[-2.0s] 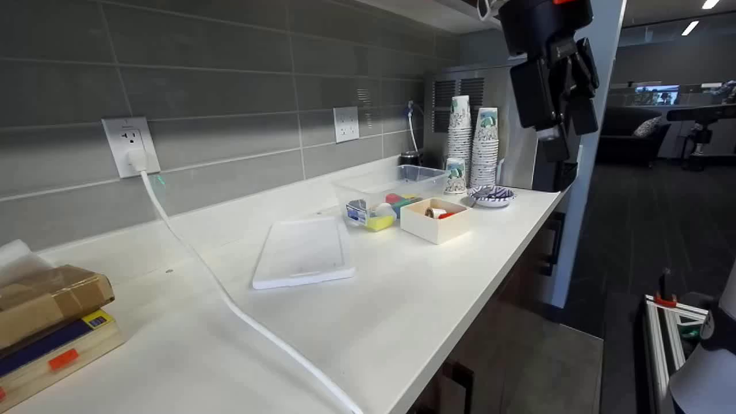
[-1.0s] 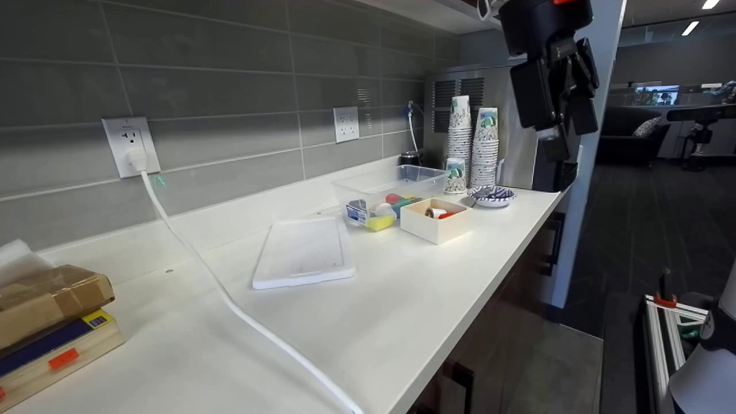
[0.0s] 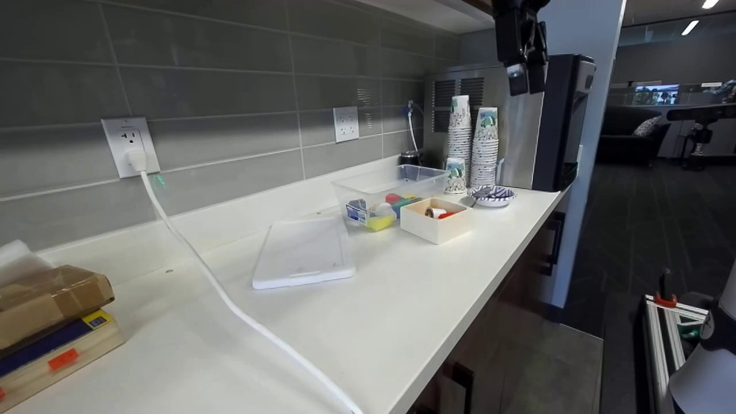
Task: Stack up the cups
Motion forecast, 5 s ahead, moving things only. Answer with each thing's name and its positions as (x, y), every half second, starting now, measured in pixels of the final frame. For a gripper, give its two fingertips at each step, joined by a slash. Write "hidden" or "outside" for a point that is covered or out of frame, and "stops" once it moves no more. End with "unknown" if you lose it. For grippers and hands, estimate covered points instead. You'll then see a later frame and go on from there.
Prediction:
gripper: (537, 94)/(521, 96) (494, 92)/(474, 91) (472, 96)/(447, 94) (466, 106)/(440, 103) (480, 126)/(454, 121) (483, 134)/(457, 129) (482, 134)/(455, 129) (482, 134)/(455, 129) (474, 135)/(448, 129) (486, 146)/(460, 141) (487, 155)/(461, 150)

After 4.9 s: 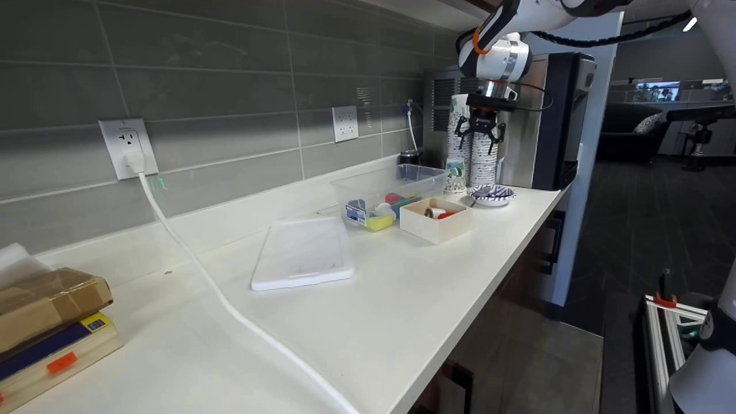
patterned paper cup: (455, 176) (455, 176) (455, 176) (455, 176) (455, 176) (457, 175) (460, 174) (466, 165) (474, 144) (485, 121) (495, 100)
gripper: (489, 154)/(463, 149) (481, 157)/(456, 152) (477, 160)/(453, 155) (475, 165)/(452, 161) (467, 162)/(456, 160) (464, 160)/(461, 159) (467, 158)/(465, 158) (475, 149)/(473, 149) (482, 127)/(480, 127) (498, 101)/(496, 101) (512, 82)/(510, 81)

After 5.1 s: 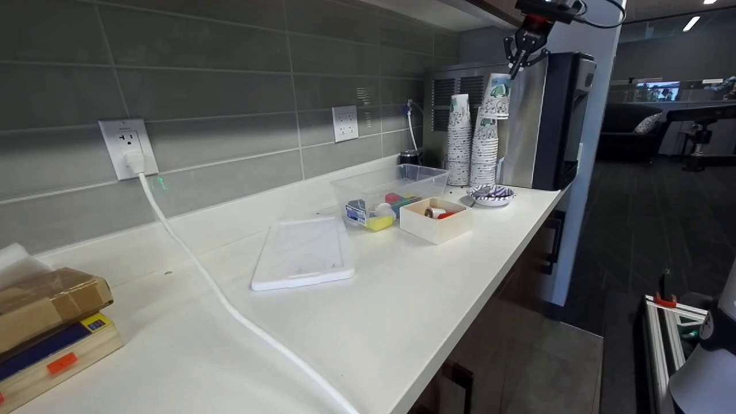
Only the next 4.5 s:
patterned paper cup: (496, 98) (494, 80) (492, 85) (489, 85) (490, 87) (492, 87) (496, 87) (499, 87) (496, 89) (493, 108)
gripper: (513, 80)/(511, 79) (513, 63)/(511, 62) (509, 70)/(508, 69) (504, 70)/(503, 69) (503, 72)/(502, 71) (507, 71)/(505, 70) (511, 70)/(510, 70) (512, 69)/(511, 69) (508, 72)/(507, 71) (505, 77)/(504, 77)

